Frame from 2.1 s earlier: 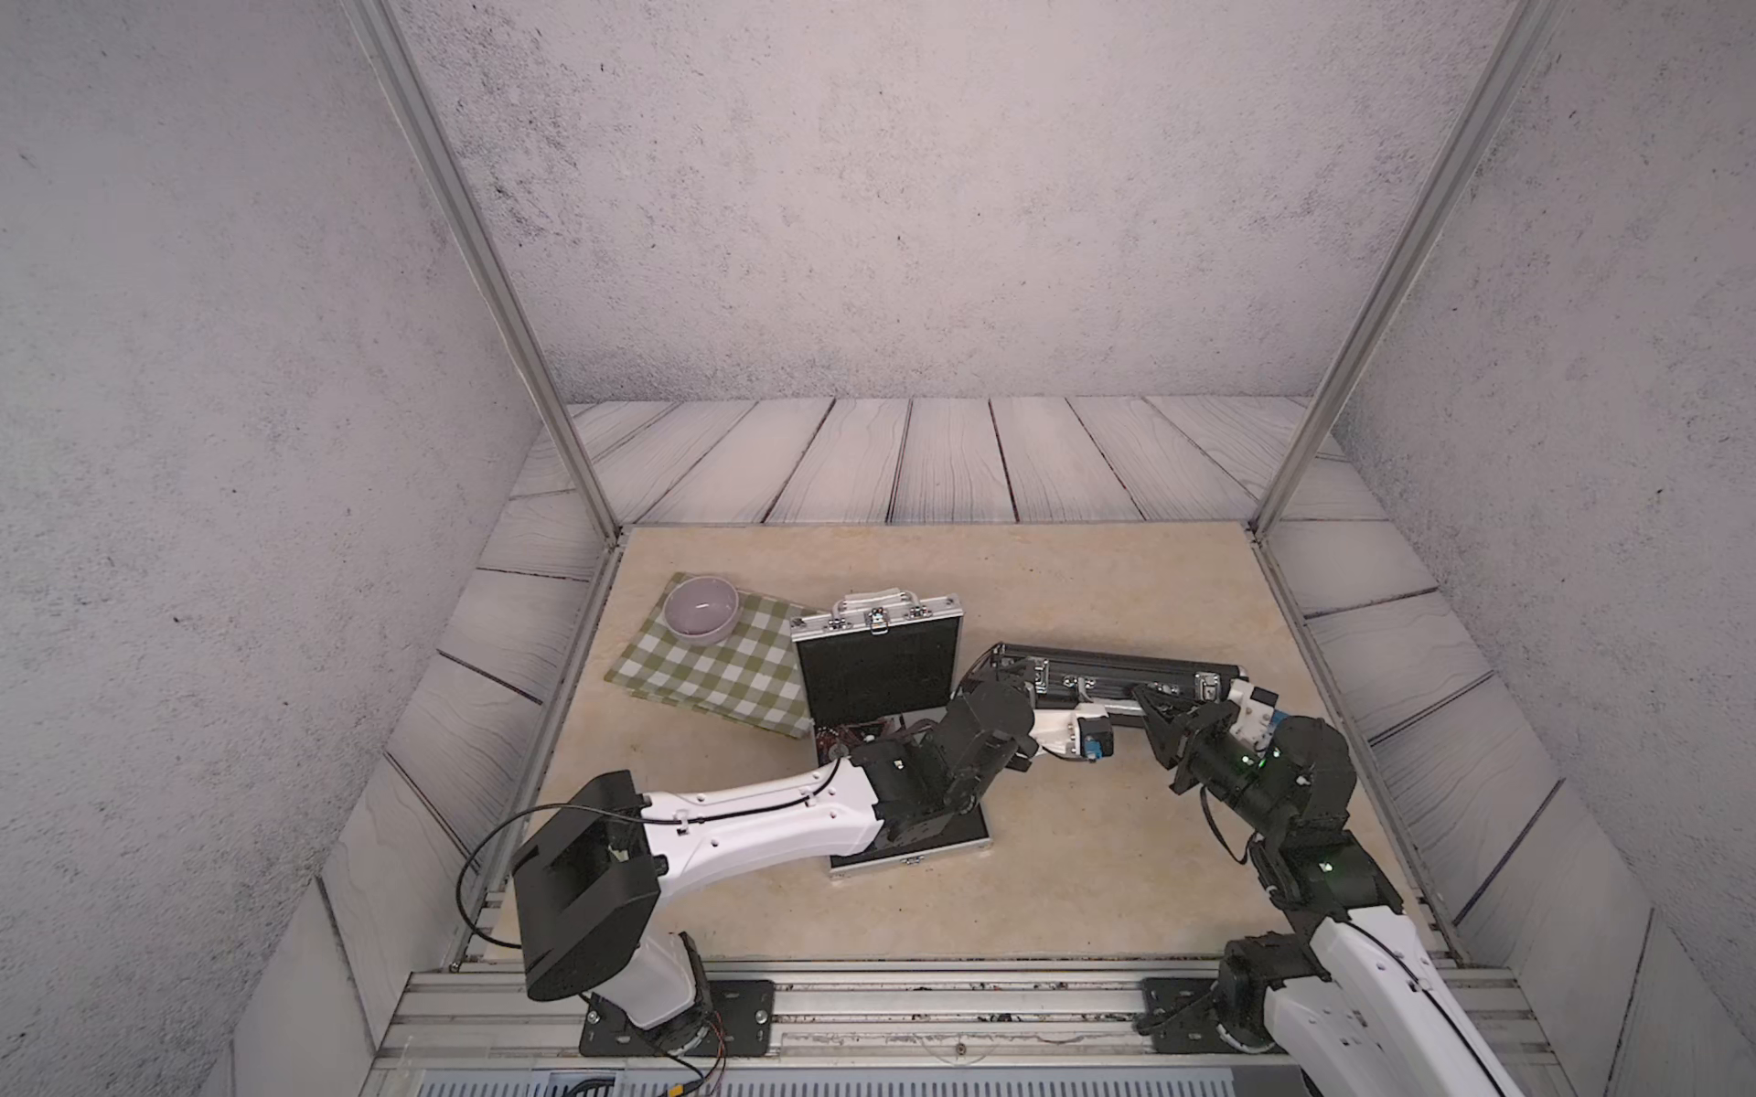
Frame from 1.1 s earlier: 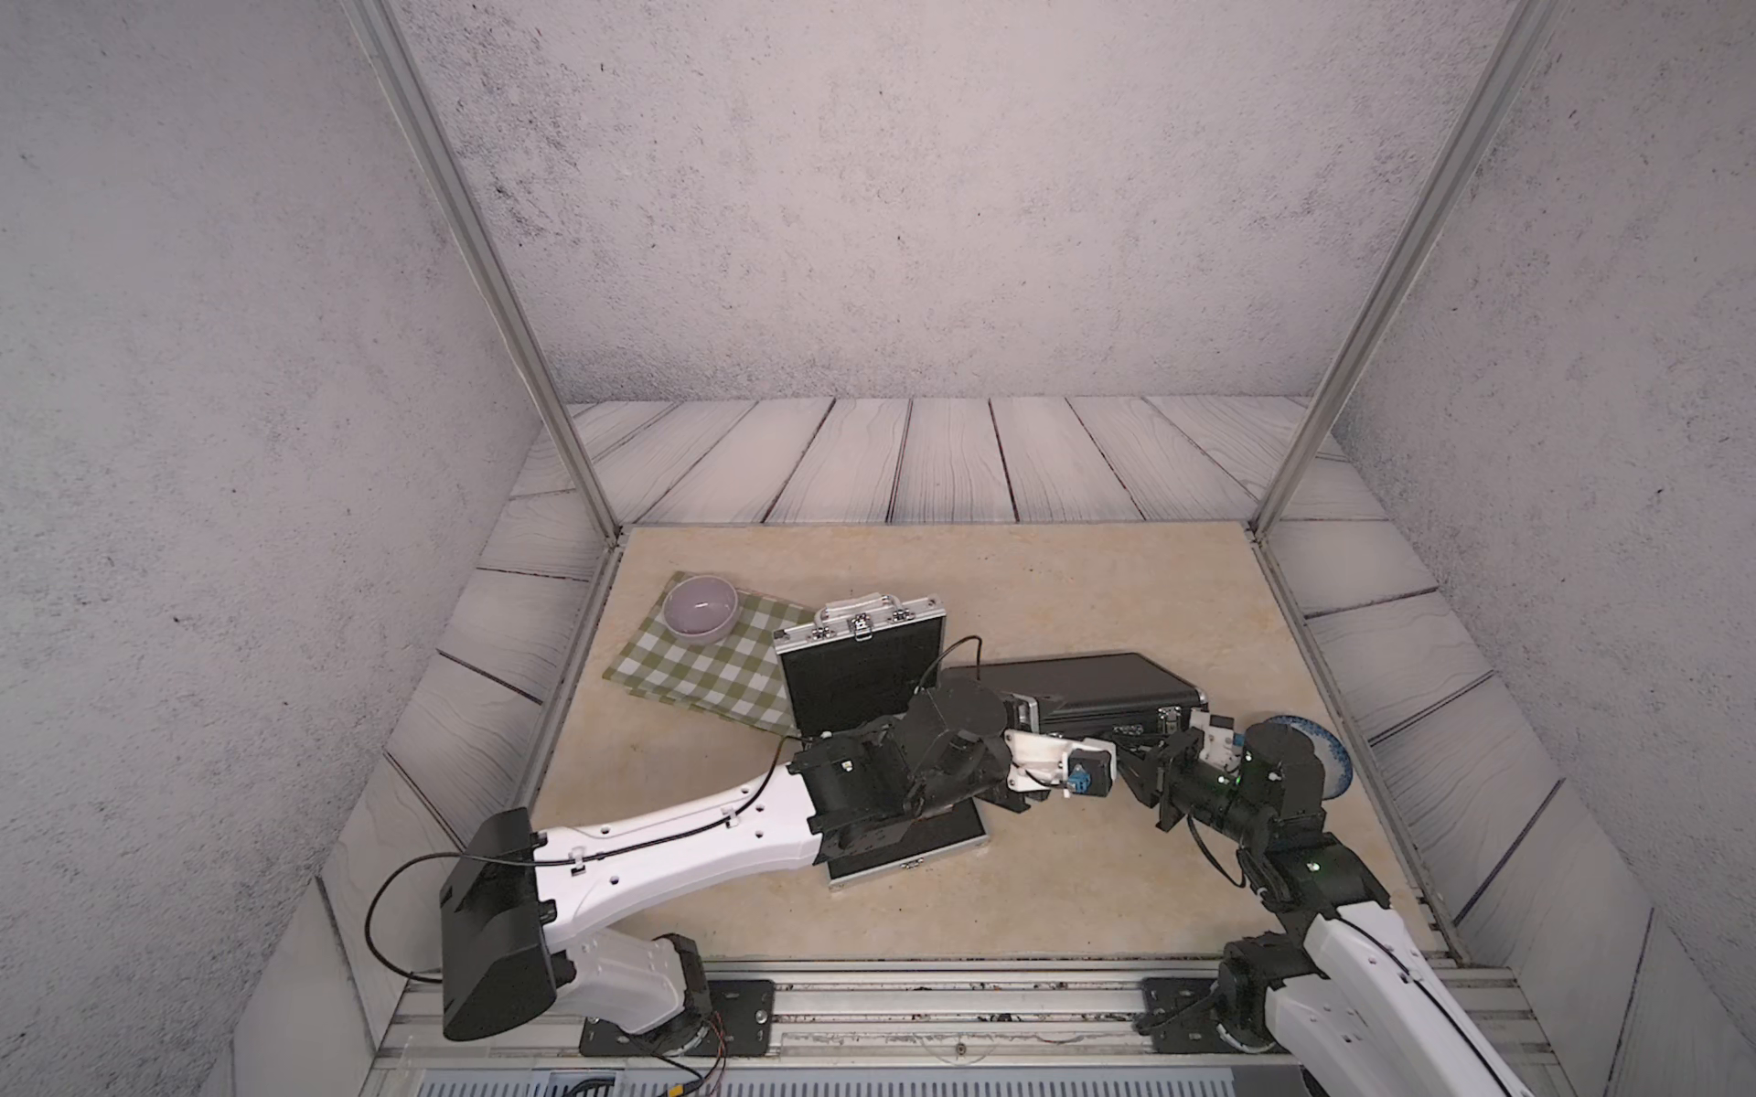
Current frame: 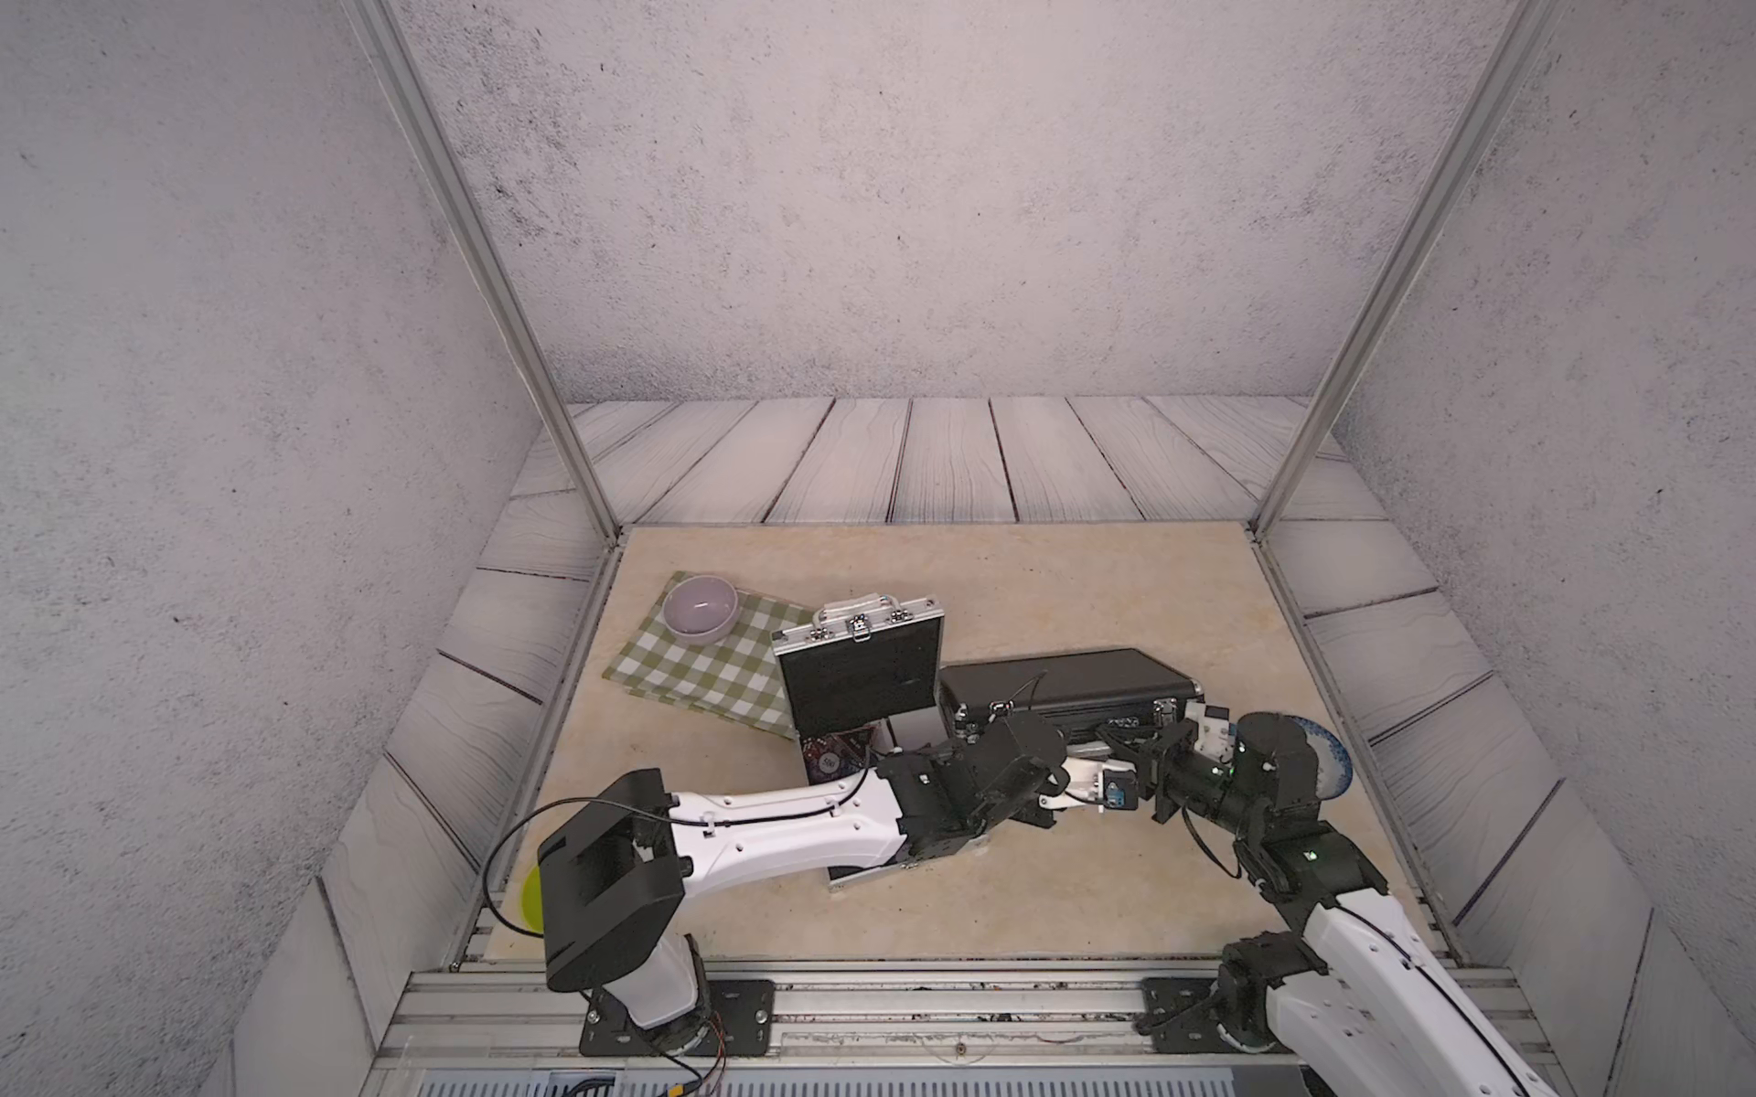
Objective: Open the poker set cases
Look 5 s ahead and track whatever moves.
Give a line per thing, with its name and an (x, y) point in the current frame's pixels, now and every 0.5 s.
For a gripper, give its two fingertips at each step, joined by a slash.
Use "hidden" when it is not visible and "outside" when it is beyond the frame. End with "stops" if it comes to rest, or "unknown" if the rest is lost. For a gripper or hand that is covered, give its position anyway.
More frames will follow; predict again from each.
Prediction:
robot's left gripper: (1064, 731)/(1066, 763) (1066, 734)/(1066, 749) (1072, 728)/(1073, 737) (1070, 724)/(1070, 732) (1039, 728)/(1038, 737) (1041, 710)/(1040, 719) (1053, 694)/(1052, 703) stops
robot's right gripper: (1097, 730)/(1097, 738) (1092, 727)/(1092, 735) (1092, 719)/(1092, 726) (1098, 710)/(1105, 741) (1198, 672)/(1251, 679) (1178, 727)/(1224, 686) (1153, 720)/(1178, 671) stops

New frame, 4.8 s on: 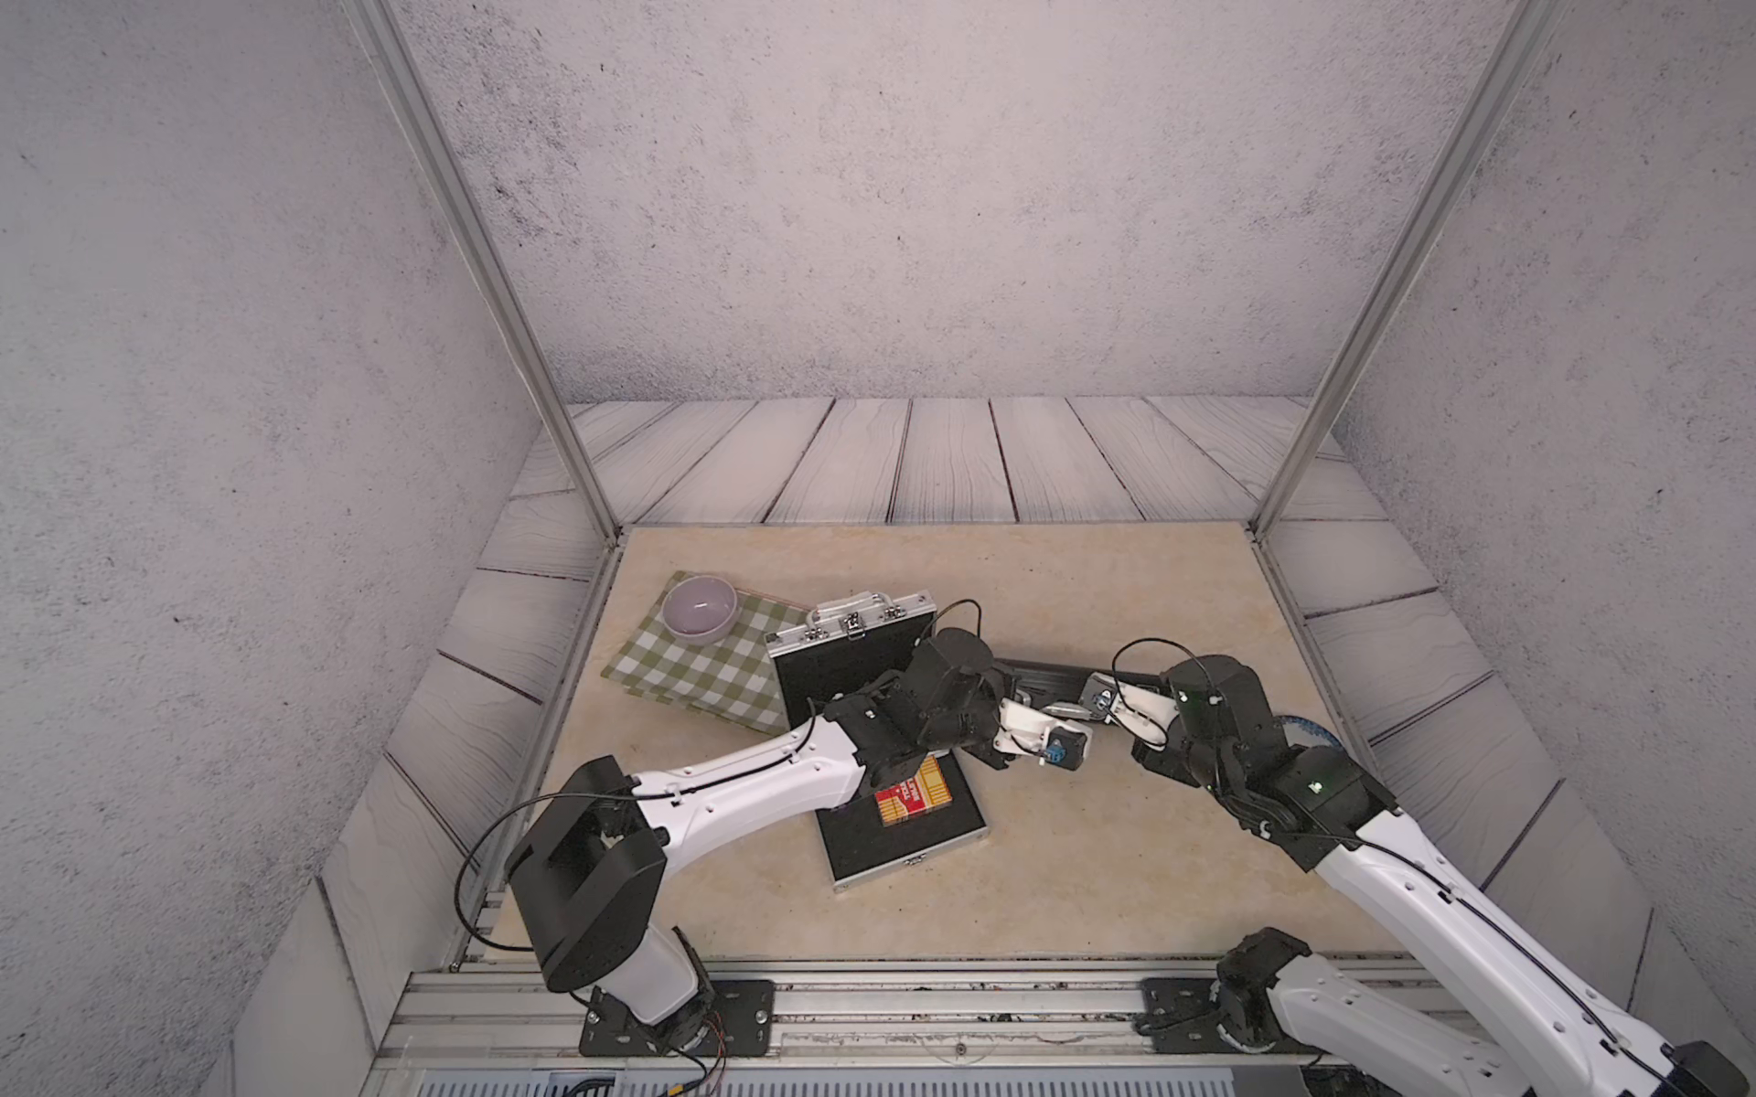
black poker case: (1059, 702) (1059, 702) (1059, 702) (1061, 701) (1086, 687) stops
robot's left gripper: (1053, 700)/(1051, 709) (1052, 703)/(1051, 712) (1052, 704)/(1050, 712) (1053, 702)/(1051, 711) (1057, 736)/(1054, 744) (1059, 751)/(1057, 760) (1040, 806)/(1038, 815) (1070, 805)/(1069, 813) (1076, 774)/(1073, 841) (1006, 667)/(1042, 740) (646, 587)/(730, 581)
robot's right gripper: (1146, 720)/(1168, 675) (1145, 720)/(1167, 676) (1147, 718)/(1169, 674) (1148, 710)/(1171, 668) (1156, 661)/(1188, 624) (1147, 663)/(1188, 629) (1134, 655)/(1181, 627) (1142, 655)/(1195, 631) (1145, 654)/(1201, 633) (1187, 582)/(1253, 584) (1276, 655)/(1338, 683)

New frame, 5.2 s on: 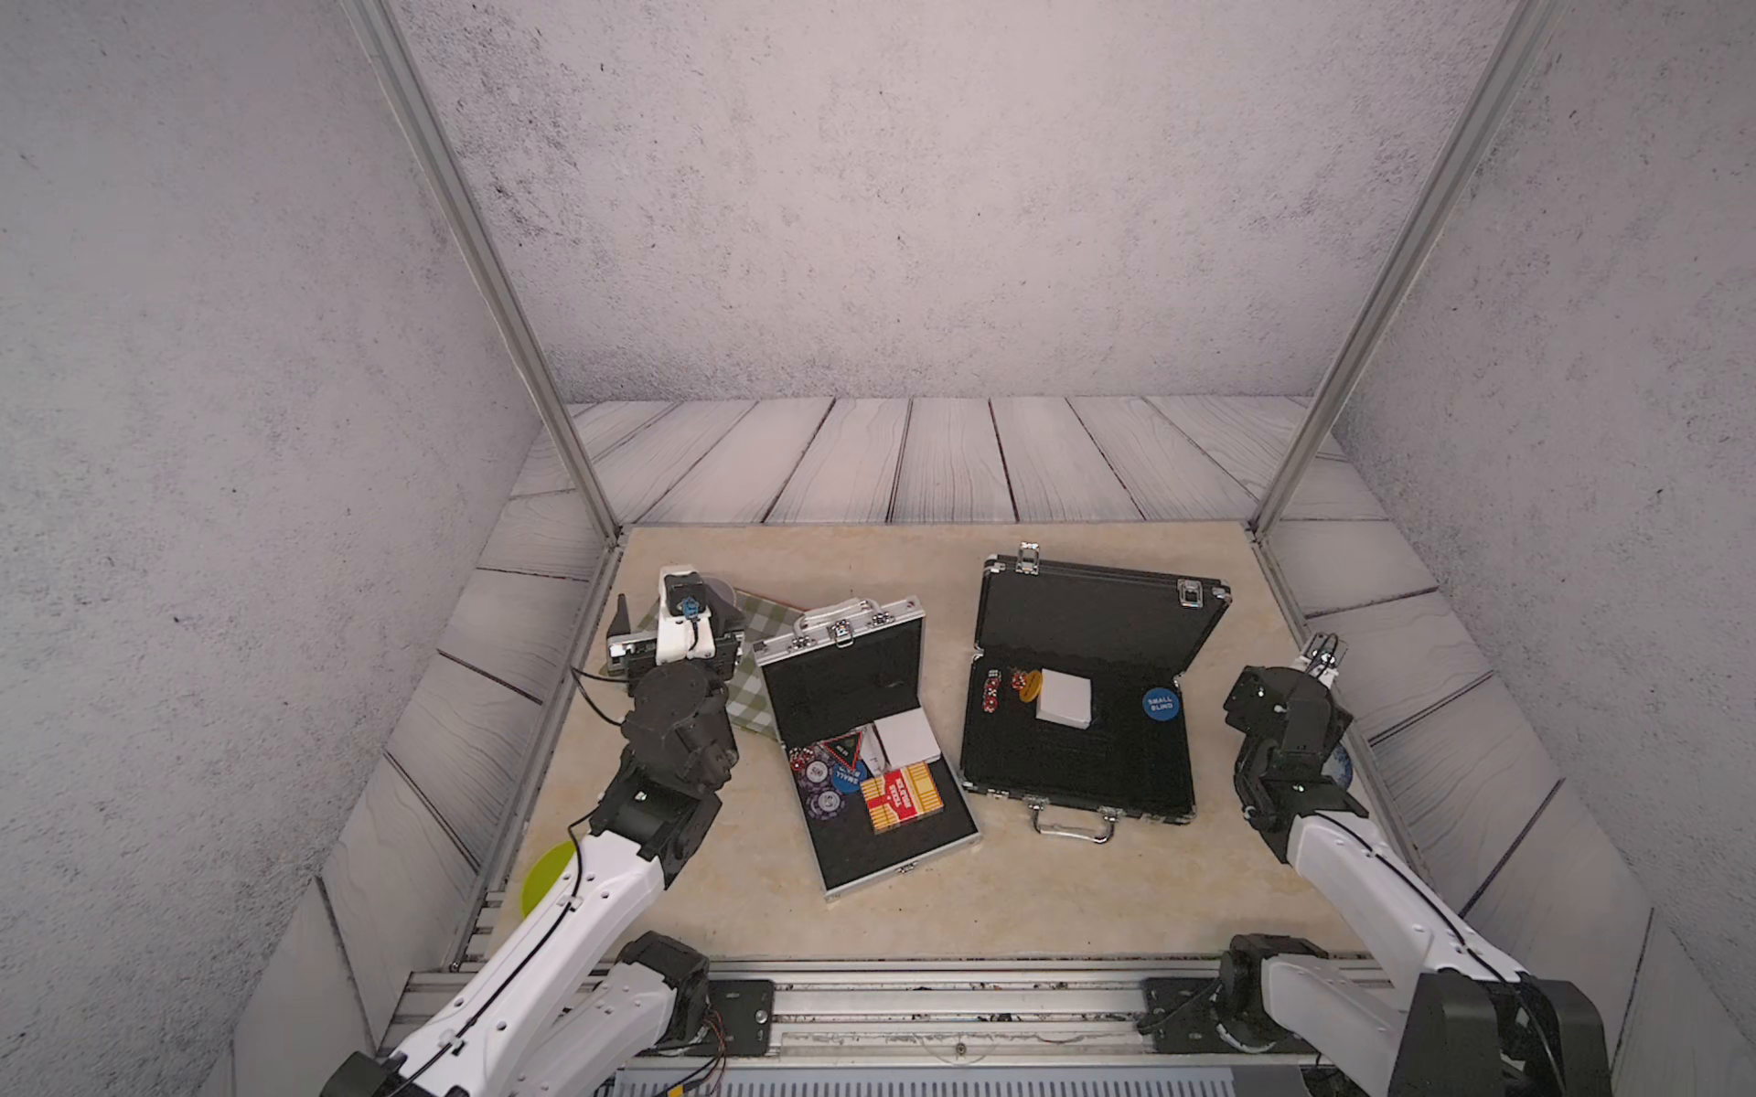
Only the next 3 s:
robot's left gripper: (623, 601)/(701, 591) (607, 667)/(672, 654) (645, 678)/(709, 669) (674, 678)/(738, 675) stops
robot's right gripper: (1266, 672)/(1325, 701) (1231, 703)/(1286, 729) (1206, 680)/(1265, 701) (1182, 673)/(1251, 691) (1161, 649)/(1229, 659) stops

